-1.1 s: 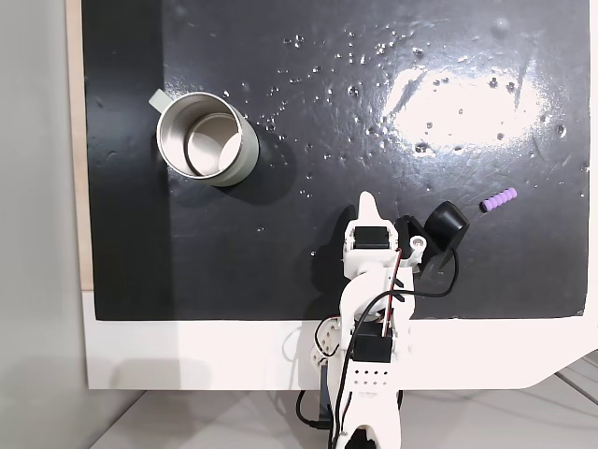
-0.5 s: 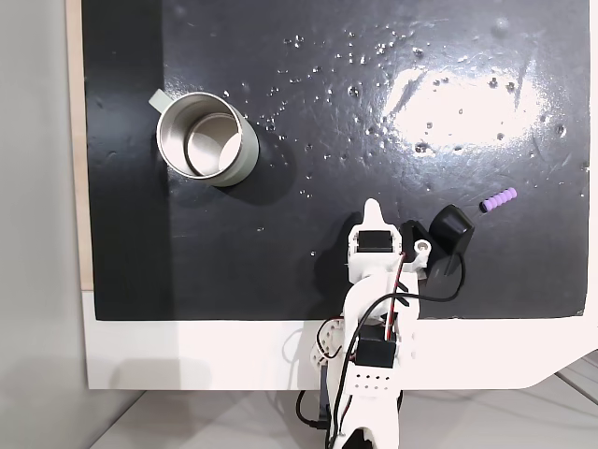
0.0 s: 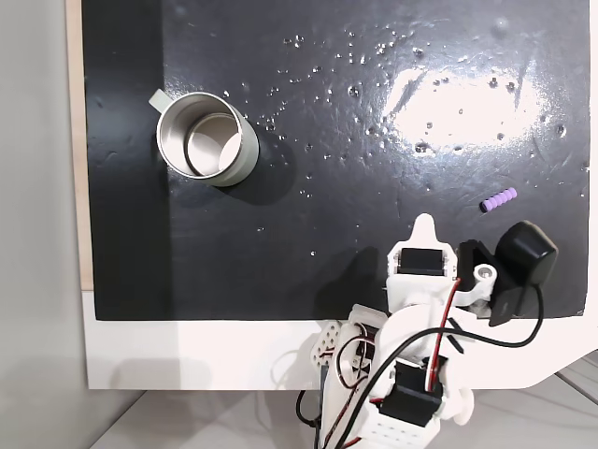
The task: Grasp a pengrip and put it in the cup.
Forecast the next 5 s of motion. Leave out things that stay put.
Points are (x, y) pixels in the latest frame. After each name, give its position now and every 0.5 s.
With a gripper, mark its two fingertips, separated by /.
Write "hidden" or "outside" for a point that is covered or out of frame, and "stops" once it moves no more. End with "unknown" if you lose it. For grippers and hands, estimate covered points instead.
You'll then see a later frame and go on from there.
purple pen grip: (499, 199) (499, 199) (499, 199) (499, 199) (499, 199) (499, 199) (486, 180) (473, 161) (397, 133) hidden hidden
gripper: (430, 219)/(430, 218) (476, 228)/(476, 220) (507, 238)/(502, 213) (519, 228)/(511, 192) (517, 217)/(509, 182) (506, 206)/(500, 185) (505, 206)/(504, 200) (497, 174)/(496, 168) (406, 129)/(406, 123) (264, 110)/(263, 106) (205, 116)/(204, 113)

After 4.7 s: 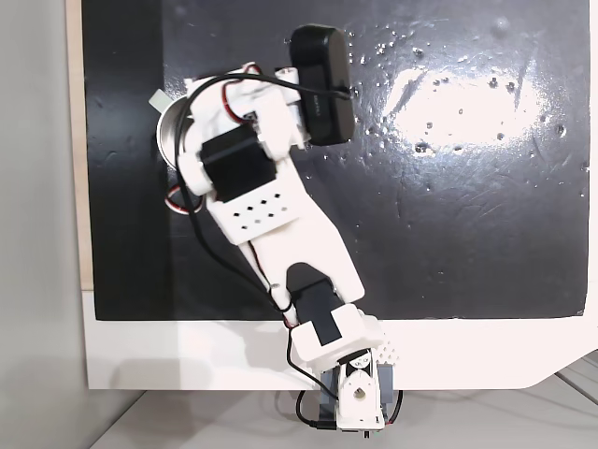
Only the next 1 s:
gripper: (232, 108)/(231, 104) (197, 122)/(194, 114) (200, 123)/(181, 83)

